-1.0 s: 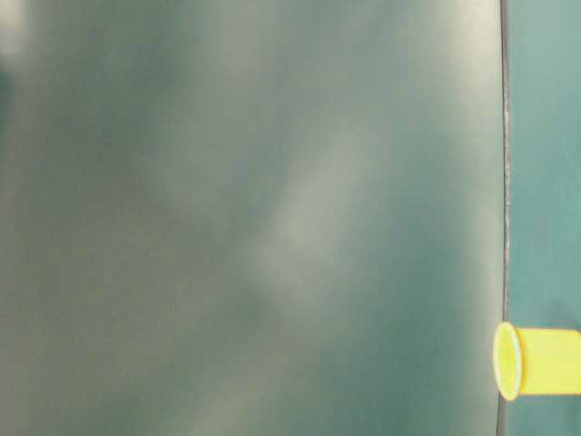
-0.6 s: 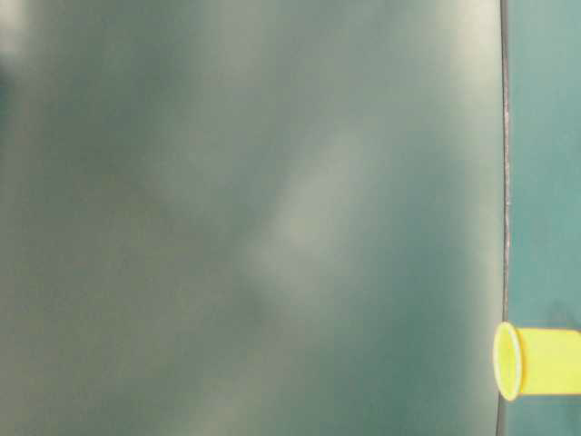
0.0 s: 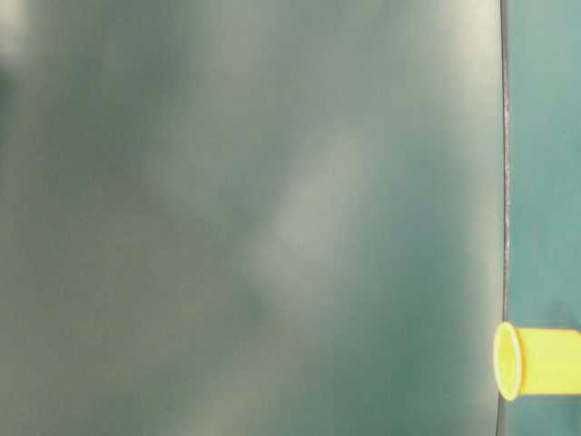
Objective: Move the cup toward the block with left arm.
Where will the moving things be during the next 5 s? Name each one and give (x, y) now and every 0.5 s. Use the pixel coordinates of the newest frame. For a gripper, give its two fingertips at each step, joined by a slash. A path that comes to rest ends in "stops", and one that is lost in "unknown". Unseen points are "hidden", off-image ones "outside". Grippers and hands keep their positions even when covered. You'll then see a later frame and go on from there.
yellow plastic cup: (540, 362) (540, 362) (540, 362) (540, 362) (540, 362) (540, 362) (540, 362) (541, 364) (499, 351) (458, 263) (440, 157)
robot's left gripper: outside outside outside outside (491, 421)/(514, 408) (529, 392)/(559, 374) (547, 347)/(579, 322) (548, 332)/(571, 313) (515, 326)/(534, 308) (464, 233)/(480, 215) (432, 114)/(446, 83)

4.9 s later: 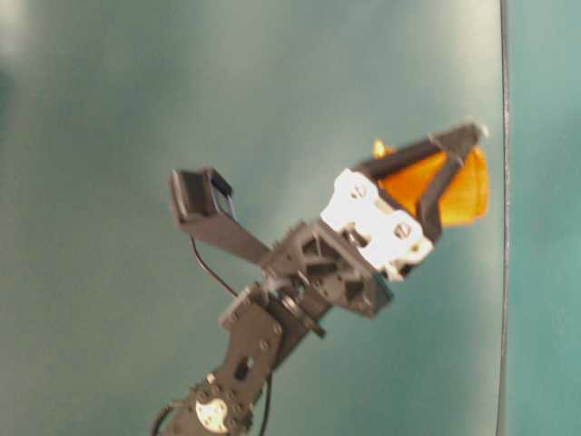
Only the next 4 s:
yellow plastic cup: (433, 185) (457, 90) (487, 18) (515, 1) (526, 1) (539, 5) (548, 9) (551, 11) (554, 13)
robot's left gripper: (440, 142)/(455, 114) (444, 50)/(462, 10) outside outside outside outside outside outside outside

